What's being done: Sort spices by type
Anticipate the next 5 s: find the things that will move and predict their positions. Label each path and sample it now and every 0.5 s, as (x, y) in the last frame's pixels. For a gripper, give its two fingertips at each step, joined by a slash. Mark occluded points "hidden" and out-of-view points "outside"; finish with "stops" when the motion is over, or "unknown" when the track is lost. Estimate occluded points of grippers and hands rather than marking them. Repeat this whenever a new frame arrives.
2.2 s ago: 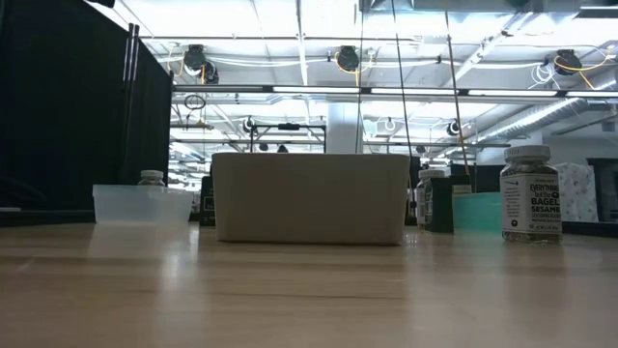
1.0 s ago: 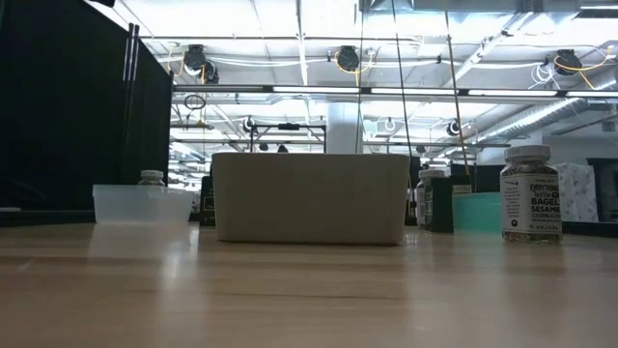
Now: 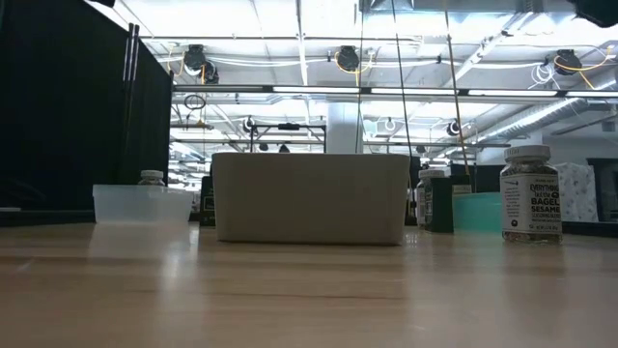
robot's right gripper: outside (592, 47)/outside outside/(592, 42) (488, 45)/(523, 67) outside outside outside outside outside outside outside

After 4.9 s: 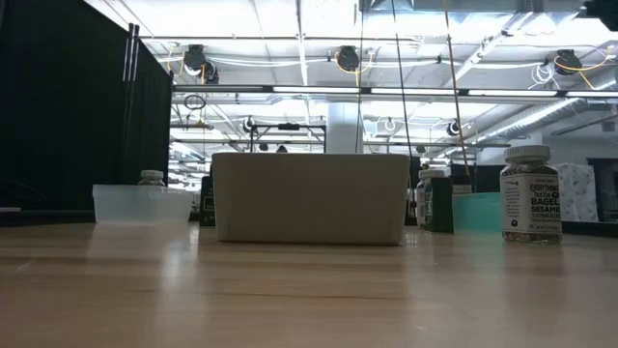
dark spice tin with orange label: hidden hidden hidden hidden hidden (498, 58) (385, 62) (360, 73) (343, 77) (329, 79) (322, 79)
robot's left gripper: outside outside outside outside outside outside outside (249, 36)/(249, 36) (282, 88)/(284, 87) (289, 87)/(294, 89) (303, 87)/(304, 91)
robot's right gripper: outside outside outside outside outside (472, 36)/(495, 59) (381, 55)/(393, 72) (353, 77)/(362, 84) (343, 78)/(352, 83) (327, 75)/(336, 83) (321, 76)/(330, 84)

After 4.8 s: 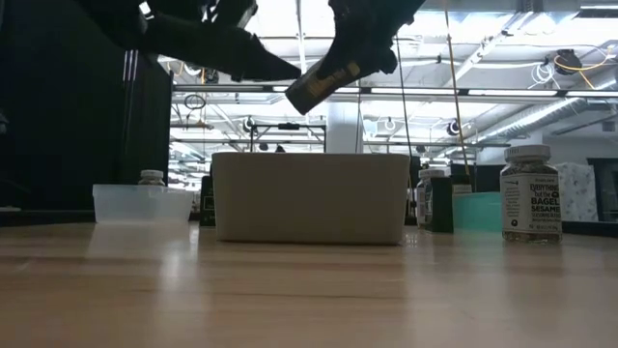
dark spice tin with orange label: (322, 80) (322, 78) (321, 75) (316, 60) (307, 42) (298, 24) (295, 15) (312, 40) (326, 96) (322, 149) hidden
robot's left gripper: (300, 77)/(301, 77) (312, 87)/(314, 92) (311, 94)/(312, 98) (305, 72)/(306, 68) (296, 41)/(293, 32) (296, 41)/(295, 33) (296, 39)/(294, 30) (295, 76)/(301, 67) (280, 86)/(291, 80) (247, 34)/(254, 22) (232, 26)/(236, 12)
robot's right gripper: (322, 77)/(331, 86) (319, 73)/(328, 83) (318, 71)/(328, 83) (328, 11)/(336, 32) outside outside outside (305, 10)/(313, 22) (330, 77)/(341, 82) (313, 133)/(323, 137) (309, 162)/(320, 164)

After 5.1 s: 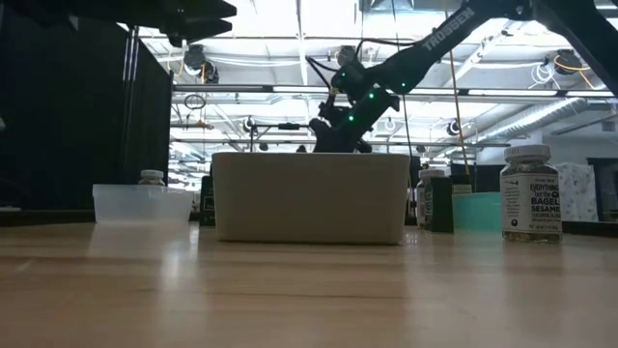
robot's left gripper: (232, 28)/(237, 15) (232, 31)/(236, 18) (232, 31)/(236, 19) (232, 35)/(236, 22) (234, 17)/outside (215, 55)/(203, 33) (204, 56)/(189, 19) (200, 75)/(196, 29) (234, 56)/(231, 5) (234, 58)/(233, 12) (237, 51)/(235, 6)
robot's right gripper: (309, 163)/(319, 166) (308, 164)/(320, 167) (308, 165)/(321, 168) (306, 156)/(321, 160) (269, 53)/(280, 65) (293, 55)/(302, 72) (467, 87)/(455, 106) outside outside outside outside

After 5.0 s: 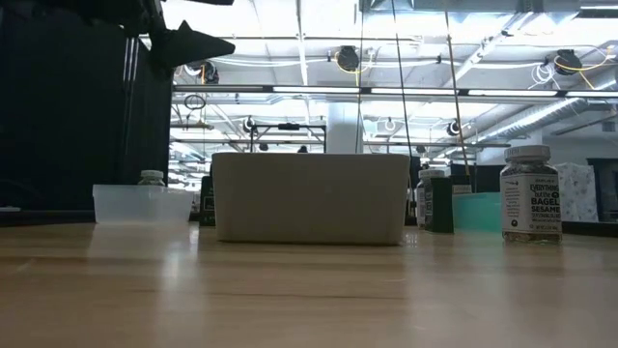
glass spice jar with reddish label: hidden hidden hidden (450, 72) (407, 118) (364, 160) hidden hidden hidden hidden hidden
robot's left gripper: (237, 51)/(235, 6) (237, 51)/(236, 7) (236, 54)/(236, 12) (236, 52)/(236, 10) (219, 2)/outside (216, 22)/outside (216, 22)/outside (216, 25)/outside (213, 39)/(209, 2) (241, 60)/(247, 34) (232, 95)/(236, 92)
robot's right gripper: outside outside outside outside/(601, 81) (386, 128)/(377, 135) (373, 170)/(364, 173) (360, 199)/(352, 199) (366, 206)/(353, 205) (380, 145)/(369, 151) (421, 71)/(411, 84) (426, 46)/(417, 59)

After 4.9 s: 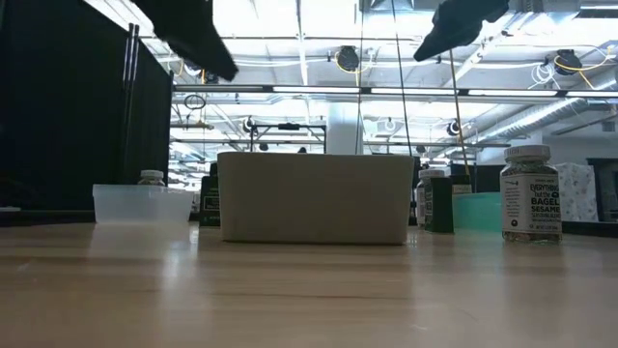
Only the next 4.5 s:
dark spice tin with green label: (213, 201) (213, 201) (213, 201) (213, 201) (213, 201) (213, 201) (213, 201) (213, 201) (210, 192) (209, 178)
robot's left gripper: (235, 82)/(239, 78) (230, 123)/(227, 124) (231, 147)/(225, 151) (231, 160)/(224, 166) (225, 170)/(216, 177) (228, 175)/(220, 185) (225, 178)/(219, 187) (224, 192)/(217, 202) (219, 201)/(214, 207) (238, 134)/(236, 135)
robot's right gripper: (426, 46)/(417, 59) (426, 47)/(417, 59) (426, 47)/(417, 59) (427, 47)/(417, 59) (426, 47)/(417, 59) (426, 47)/(417, 59) (426, 47)/(417, 59) (426, 47)/(417, 59) (426, 46)/(417, 59) (410, 33)/(403, 45)

